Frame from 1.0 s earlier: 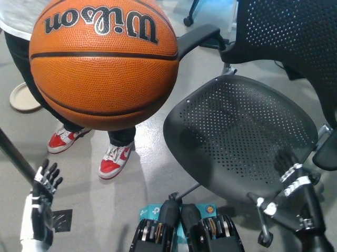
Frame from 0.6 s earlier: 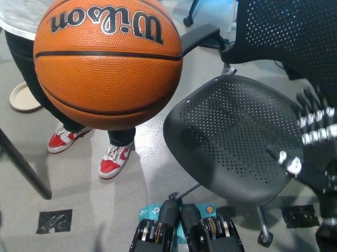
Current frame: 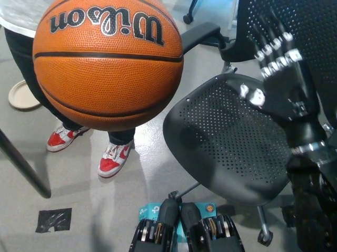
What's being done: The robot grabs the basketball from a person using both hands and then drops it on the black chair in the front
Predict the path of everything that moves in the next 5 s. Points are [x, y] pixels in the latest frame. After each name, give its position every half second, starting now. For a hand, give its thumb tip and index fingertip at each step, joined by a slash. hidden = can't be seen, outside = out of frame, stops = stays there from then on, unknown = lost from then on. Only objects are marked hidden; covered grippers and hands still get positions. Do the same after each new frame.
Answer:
orange basketball: [108, 57] [106, 57] [105, 59] [114, 58] [114, 65] [110, 67] [120, 64] [129, 61] [136, 49] [149, 28] [173, 9]
left robot hand: outside outside [0, 59]/[2, 5] [0, 61]/[13, 10] [0, 61]/[17, 14] [4, 58]/[19, 20] [46, 56]/[43, 21] [77, 52]/[61, 17] [88, 33]/[70, 3] [98, 8]/[79, 0] [121, 0]/[100, 0]
right robot hand: [227, 82]/[272, 9] [186, 56]/[228, 0] [181, 54]/[215, 0] [191, 43]/[216, 0] [177, 60]/[193, 9] [163, 62]/[175, 20] [168, 55]/[183, 16] [174, 49]/[196, 13] [179, 33]/[204, 3] [193, 9]/[225, 0] [224, 0]/[255, 0]

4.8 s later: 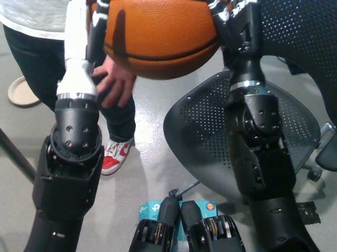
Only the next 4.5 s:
orange basketball: [158, 15] [196, 0] [232, 12] [244, 45] [244, 69] [245, 75] [253, 84] [270, 89] [271, 89] [265, 93]
left robot hand: [106, 0]/[86, 0] [144, 0]/[122, 0] [194, 0]/[172, 0] [216, 18]/[193, 23] [218, 39]/[199, 46] [223, 38]/[205, 48] [214, 29]/[211, 26] [190, 9]/[196, 3] [150, 7]/[156, 0] [123, 80]/[133, 58]
right robot hand: [205, 0]/[237, 0] [252, 0]/[281, 0] [281, 0]/[310, 0] [279, 9]/[313, 0] [275, 32]/[307, 25] [280, 41]/[307, 41] [293, 18]/[321, 18] outside outside outside
human hand: [93, 73]/[95, 91] [1, 15]/[0, 29] [0, 8]/[8, 16] [0, 7]/[9, 14] [0, 7]/[11, 13] [0, 6]/[12, 14] stops

